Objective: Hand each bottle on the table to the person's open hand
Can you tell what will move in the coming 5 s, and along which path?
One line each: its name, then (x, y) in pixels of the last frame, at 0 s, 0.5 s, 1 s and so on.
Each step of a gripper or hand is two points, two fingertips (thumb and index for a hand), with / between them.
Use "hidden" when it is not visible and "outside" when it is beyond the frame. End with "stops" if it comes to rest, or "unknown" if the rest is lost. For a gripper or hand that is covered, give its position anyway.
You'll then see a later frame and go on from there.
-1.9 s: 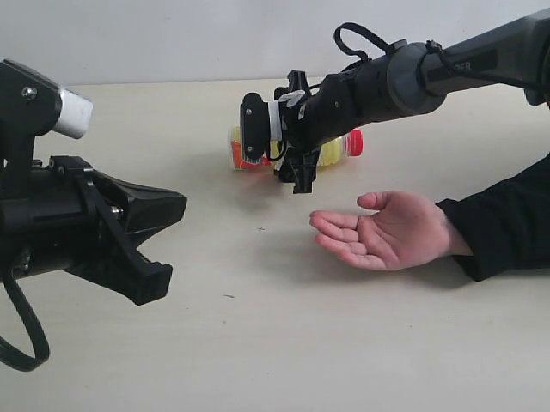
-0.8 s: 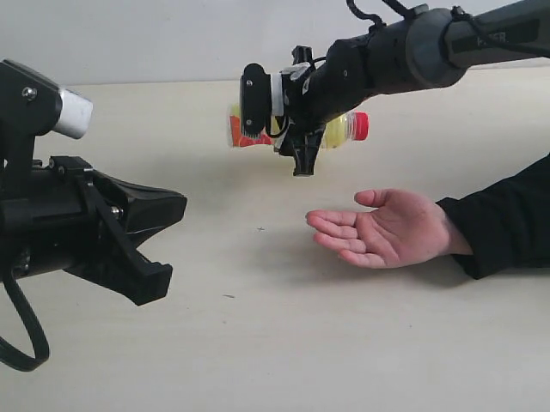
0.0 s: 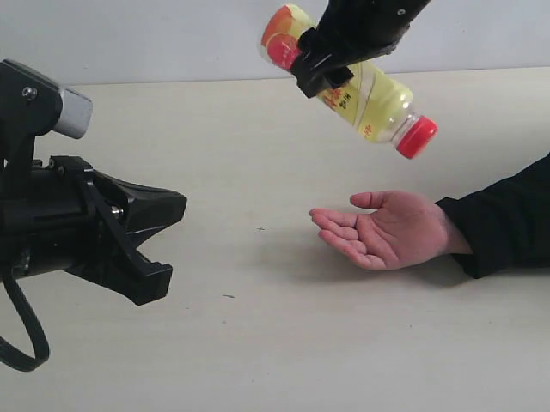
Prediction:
yellow bottle with red cap: (345, 81) (410, 157) (403, 196) (396, 213) (390, 218) (387, 225) (408, 225) hidden hidden hidden hidden
person's hand: (352, 199)/(311, 211) (352, 191)/(313, 201) (358, 190)/(316, 198) (366, 188)/(318, 197) (374, 186)/(319, 198) (381, 187)/(319, 199) (404, 185)/(341, 198) outside outside outside outside
robot's right gripper: (304, 93)/(345, 62) (354, 146)/(409, 127) (356, 202)/(409, 186) (353, 199)/(405, 184) (347, 207)/(397, 193) (342, 209)/(402, 191) (364, 154)/(412, 137) (411, 56)/(412, 56) (529, 82)/(529, 81) outside outside

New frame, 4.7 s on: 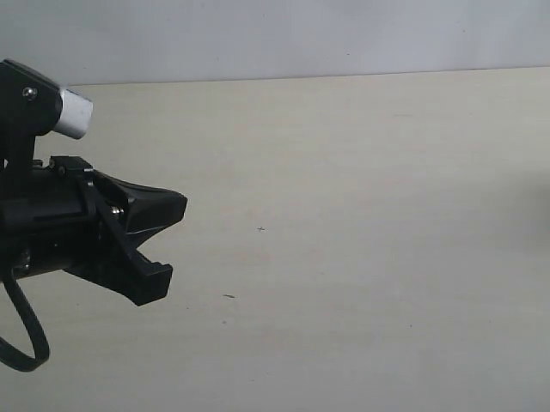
robot's left gripper: (185, 206)/(186, 207) (185, 206)/(186, 207) (185, 206)/(186, 207) (185, 206)/(186, 207) (185, 206)/(186, 207) (170, 197)/(171, 197) outside outside outside outside outside

